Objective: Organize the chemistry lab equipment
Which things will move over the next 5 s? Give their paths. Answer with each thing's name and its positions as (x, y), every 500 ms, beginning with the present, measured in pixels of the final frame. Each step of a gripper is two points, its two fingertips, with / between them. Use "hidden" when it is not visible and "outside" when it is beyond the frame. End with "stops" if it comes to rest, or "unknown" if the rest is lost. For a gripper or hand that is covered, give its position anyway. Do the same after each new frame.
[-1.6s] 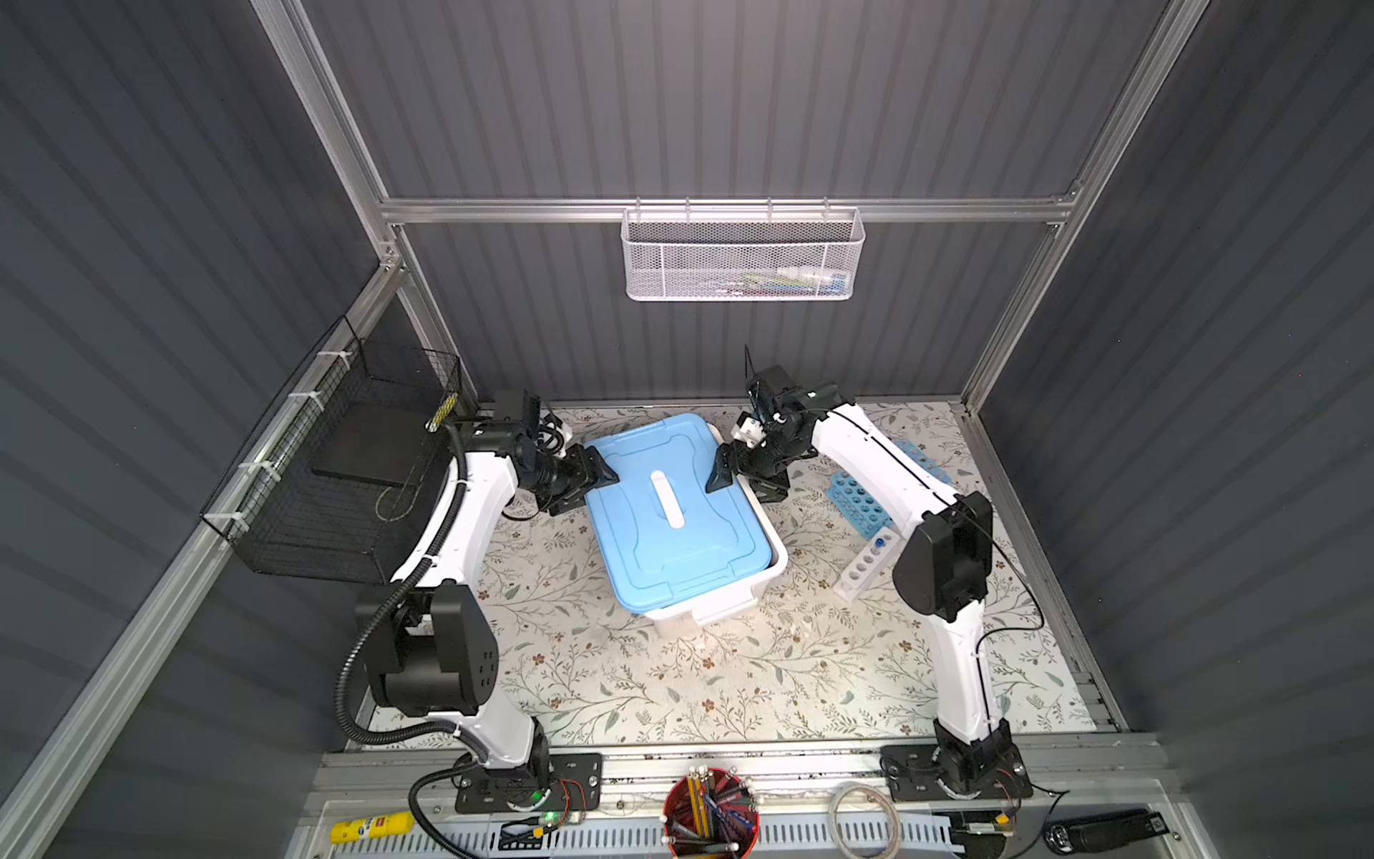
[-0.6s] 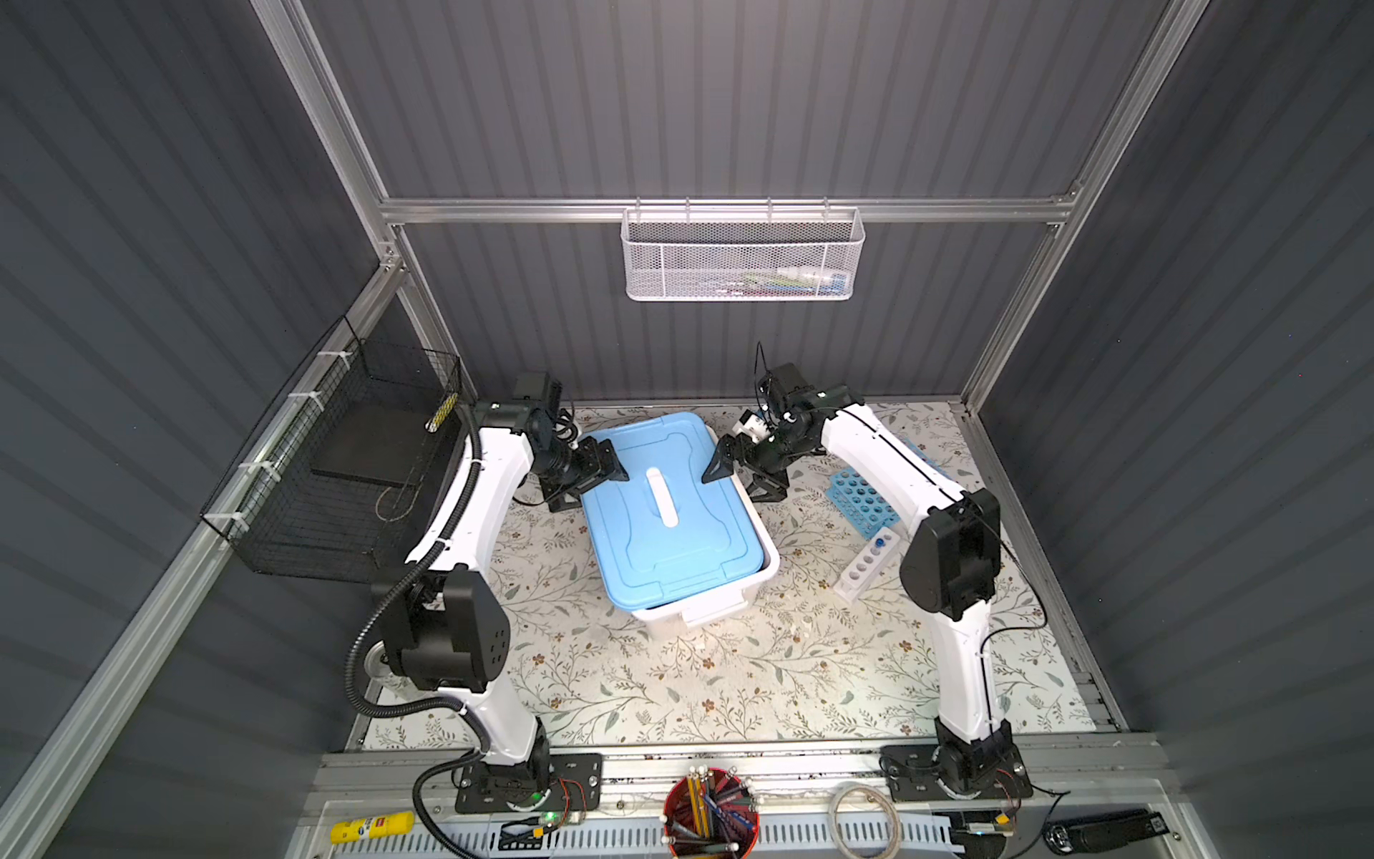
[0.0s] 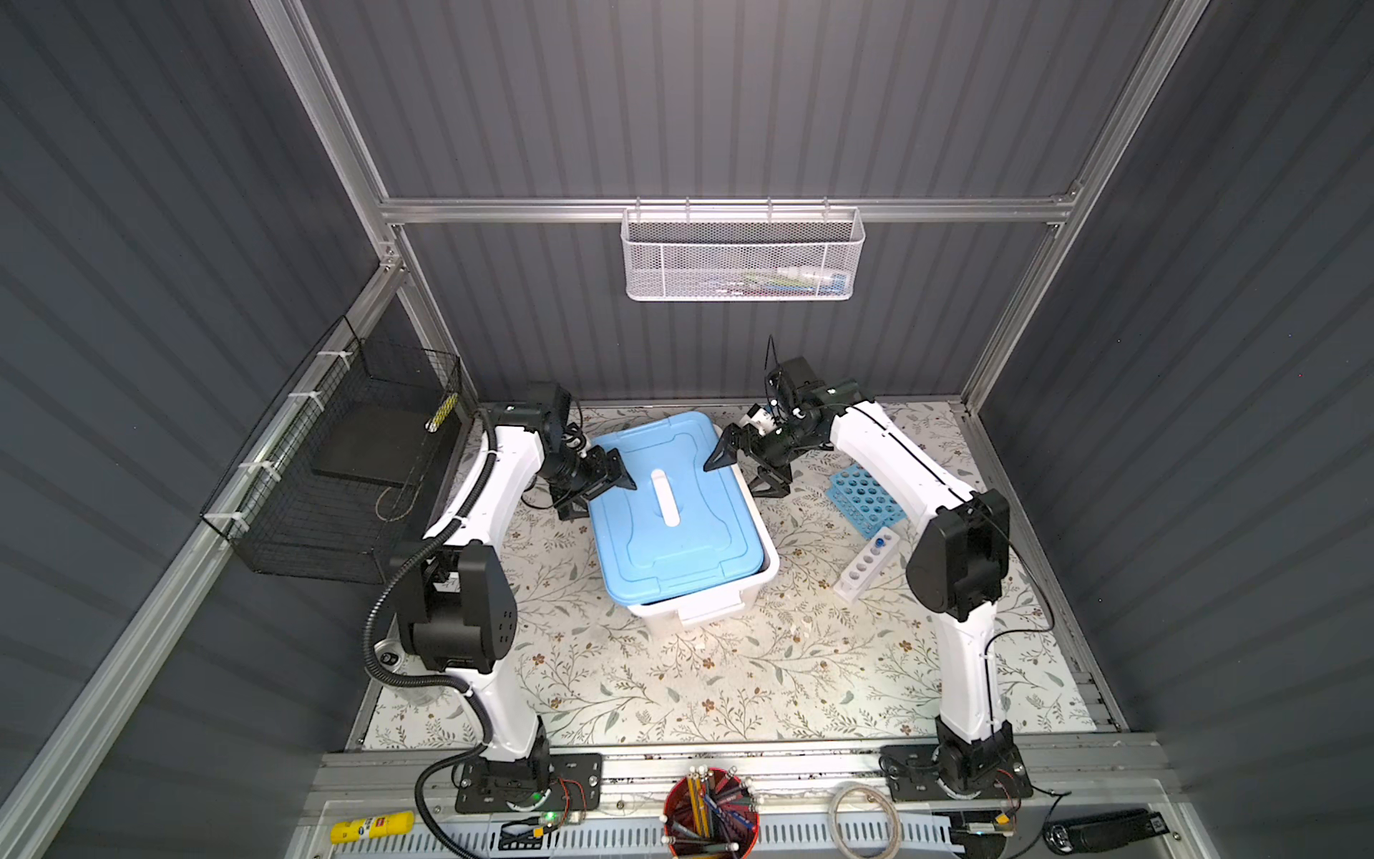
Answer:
blue plastic lid with white handle: (672, 509) (671, 507) (670, 505) (670, 505) (670, 506) (670, 507) (669, 508) (668, 511) (666, 513) (673, 535) (674, 539)
white plastic storage bin: (683, 530) (682, 530) (681, 530) (681, 530) (681, 530) (681, 530) (680, 528) (678, 522) (678, 515) (678, 505) (678, 503)
robot's left gripper: (596, 513)/(635, 489) (600, 510)/(645, 486) (597, 500)/(646, 477) (584, 495)/(632, 471) (540, 456)/(589, 432) (582, 414)/(623, 395) (609, 416)/(648, 399) (622, 432)/(661, 418) (606, 433)/(646, 419) (607, 454)/(647, 438) (605, 453)/(645, 436)
robot's right gripper: (703, 470)/(739, 495) (699, 472)/(736, 499) (702, 470)/(739, 498) (724, 459)/(763, 488) (743, 470)/(786, 498) (769, 570)/(818, 595) (759, 597)/(805, 619) (754, 587)/(801, 608) (762, 568)/(809, 589) (766, 535)/(810, 559) (796, 504)/(837, 533)

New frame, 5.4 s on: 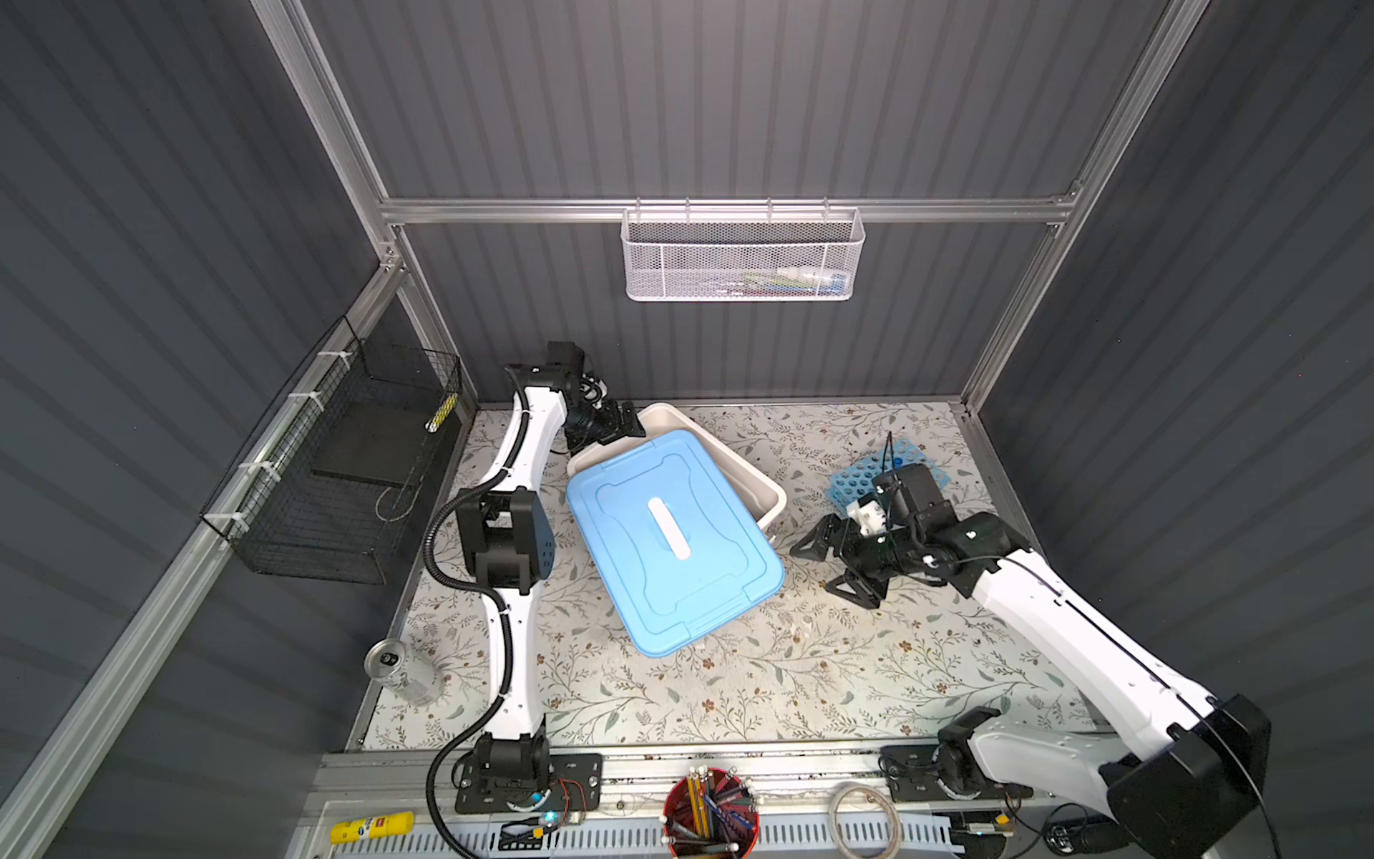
blue plastic lid with white handle: (674, 539) (674, 539) (667, 534) (682, 515) (690, 509) (702, 488) (701, 483) (695, 487) (692, 490) (682, 491) (665, 499)
robot's left gripper: (605, 452)/(644, 434) (605, 453)/(644, 434) (603, 455)/(643, 437) (601, 459)/(641, 440) (593, 465)/(632, 440) (603, 447)/(637, 415) (596, 454)/(630, 421) (594, 460)/(624, 425) (589, 464)/(619, 427) (568, 475)/(604, 440) (548, 480)/(585, 446)
robot's right gripper: (792, 552)/(825, 586) (756, 564)/(784, 594) (746, 558)/(759, 573) (767, 505)/(775, 514) (778, 490)/(785, 498) (792, 470)/(798, 476) (785, 461)/(789, 467) (778, 464)/(781, 471) (779, 467)/(781, 475) (774, 472)/(776, 480) (755, 479)/(757, 487)

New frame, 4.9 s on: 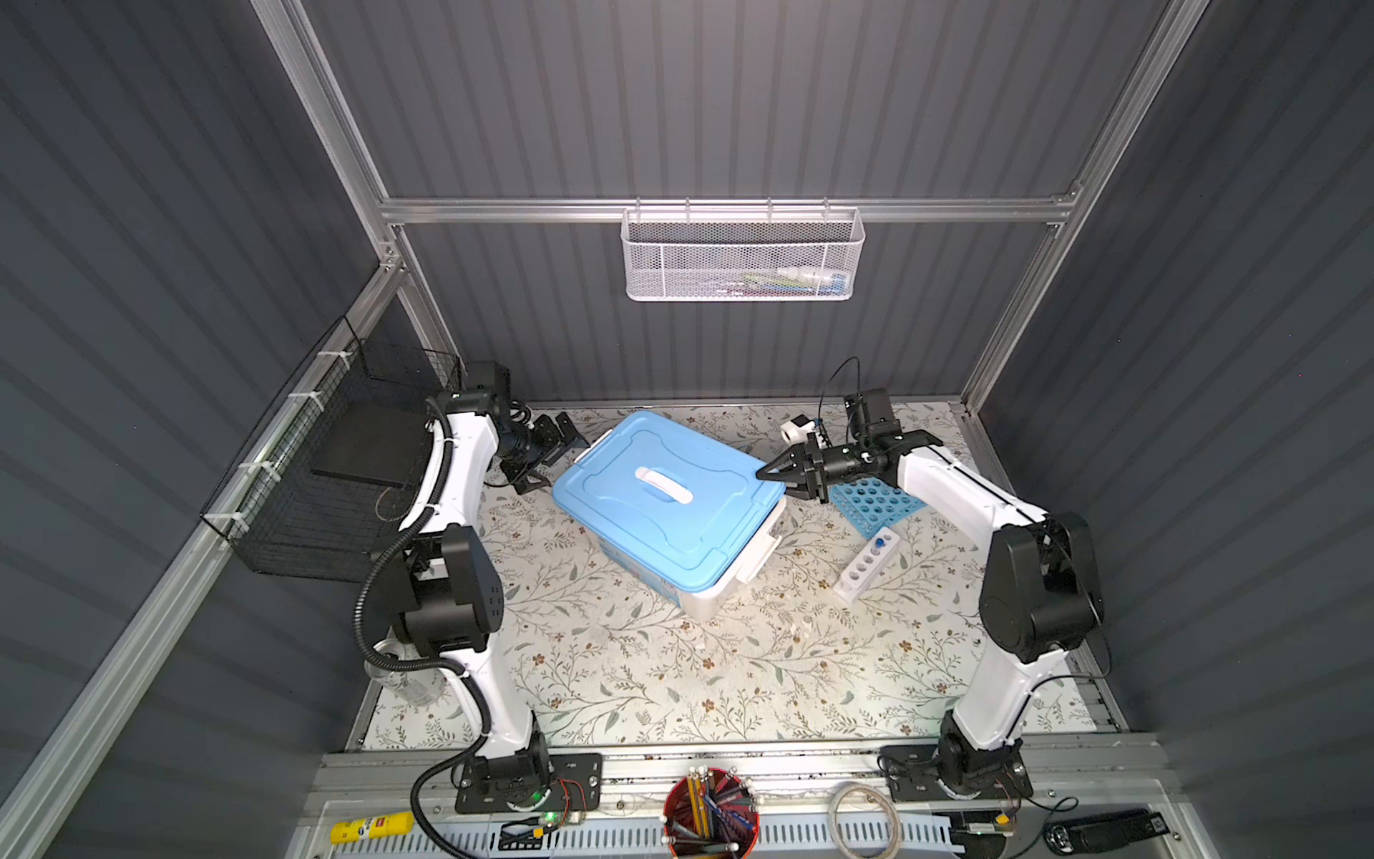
blue plastic lid with white handle: (668, 498) (657, 503) (653, 503) (669, 496) (682, 500) (697, 500) stops
white plastic storage bin: (674, 520) (668, 524) (663, 524) (675, 520) (688, 520) (699, 520) stops
robot's left gripper: (548, 480)/(585, 446) (550, 483)/(587, 448) (550, 478)/(586, 444) (553, 480)/(589, 445) (563, 480)/(598, 446) (572, 477)/(608, 445) (582, 470)/(618, 439) (592, 471)/(629, 441) (607, 471)/(644, 443) stops
robot's right gripper: (757, 478)/(759, 486) (745, 484)/(747, 491) (736, 470)/(746, 492) (752, 471)/(773, 496) (757, 476)/(785, 498) (785, 478)/(820, 498) (787, 481)/(823, 504) (779, 499)/(812, 523) (774, 506)/(807, 532) (787, 526)/(819, 560) (759, 531)/(790, 564)

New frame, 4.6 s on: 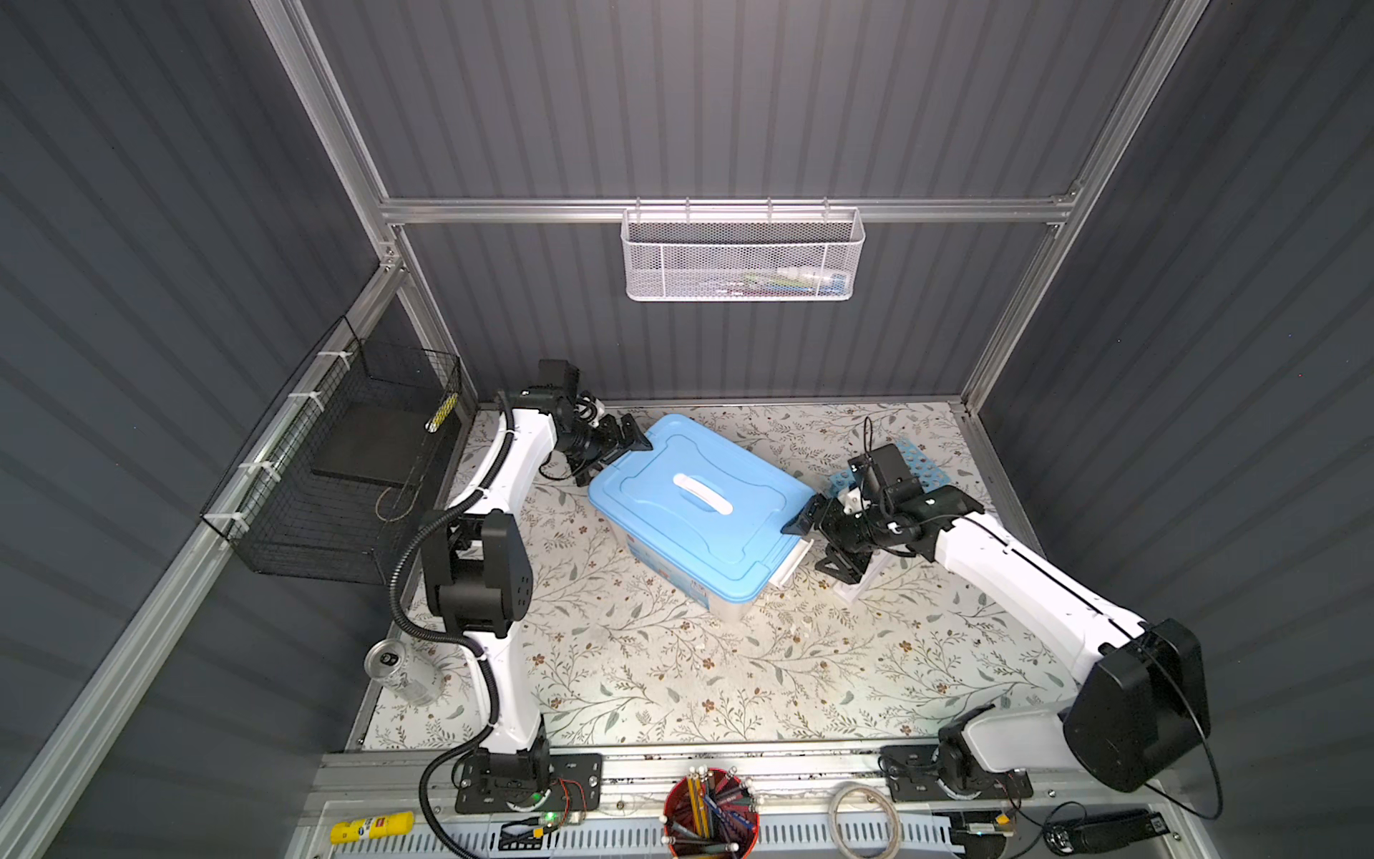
blue plastic lid with white handle: (704, 505) (702, 501) (700, 498) (698, 494) (695, 490) (693, 486) (689, 484) (679, 485) stops
white plastic storage bin: (704, 520) (703, 518) (701, 515) (700, 513) (698, 510) (695, 507) (692, 505) (683, 507) stops
robot's left gripper: (614, 475)/(652, 448) (614, 474)/(652, 449) (614, 475)/(651, 453) (615, 463)/(639, 449) (615, 461)/(641, 448) (621, 446)/(654, 438) (609, 427)/(642, 412) (610, 442)/(642, 427) (599, 451)/(626, 441) (596, 452)/(615, 449) (599, 448)/(625, 444)
robot's right gripper: (783, 531)/(814, 566) (763, 532)/(794, 566) (757, 525)/(786, 555) (775, 518)/(796, 530) (771, 518)/(796, 525) (772, 525)/(795, 529) (762, 518)/(780, 522) (758, 514)/(775, 519) (757, 512)/(773, 516) (759, 510)/(773, 513) (748, 508)/(778, 515)

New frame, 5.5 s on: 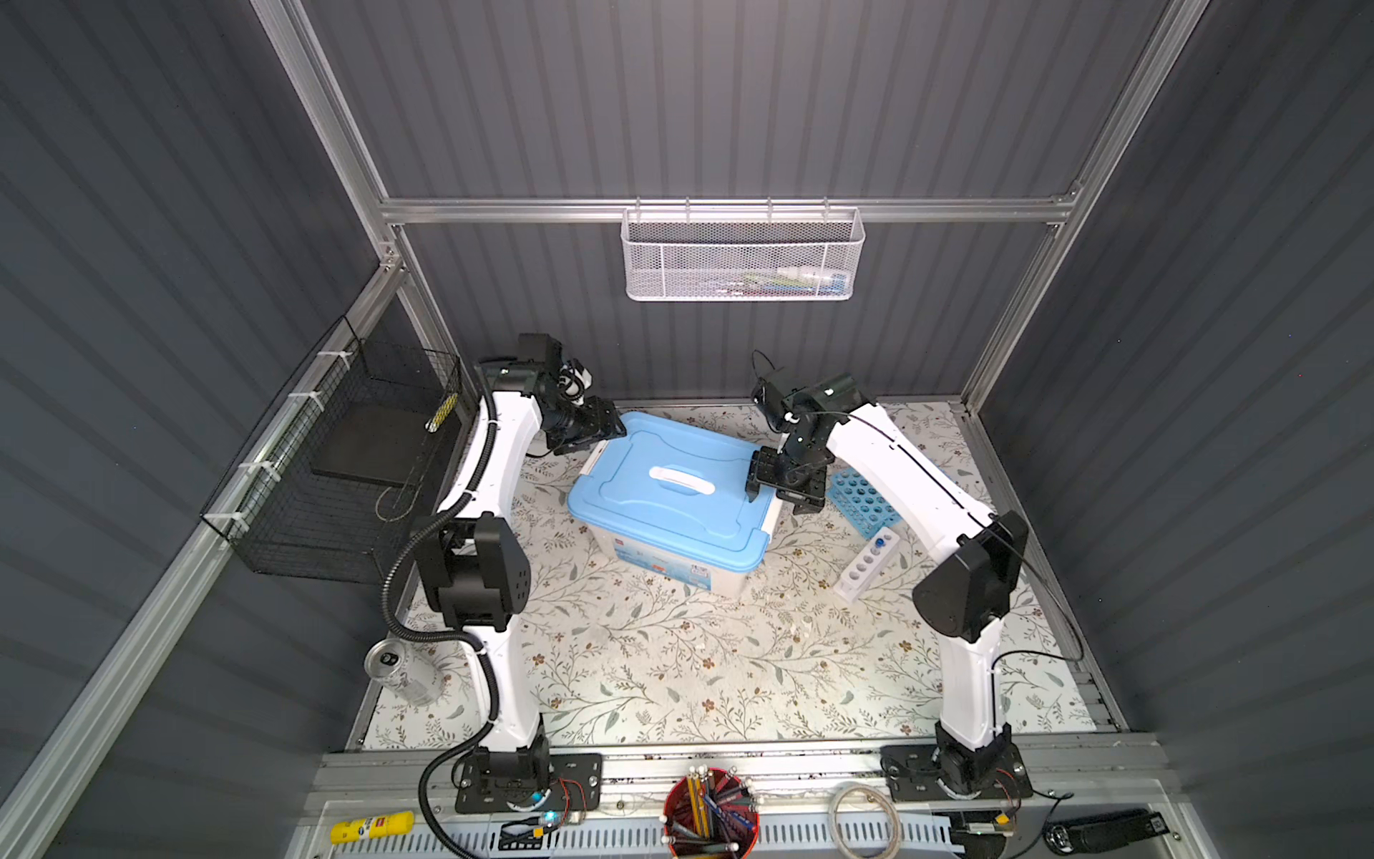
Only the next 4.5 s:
robot's left gripper: (589, 444)/(623, 432) (586, 444)/(622, 430) (562, 449)/(603, 434) (519, 436)/(572, 420) (516, 487)/(569, 480) (522, 528)/(574, 522) (521, 525)/(573, 519) (534, 530)/(585, 527) stops
robot's right gripper: (751, 500)/(793, 512) (754, 493)/(798, 508) (766, 471)/(812, 484) (825, 419)/(882, 423) (873, 465)/(932, 470) (873, 466)/(932, 471) (877, 496)/(935, 499) (893, 521)/(951, 526) (889, 515)/(943, 517) (892, 506)/(946, 510)

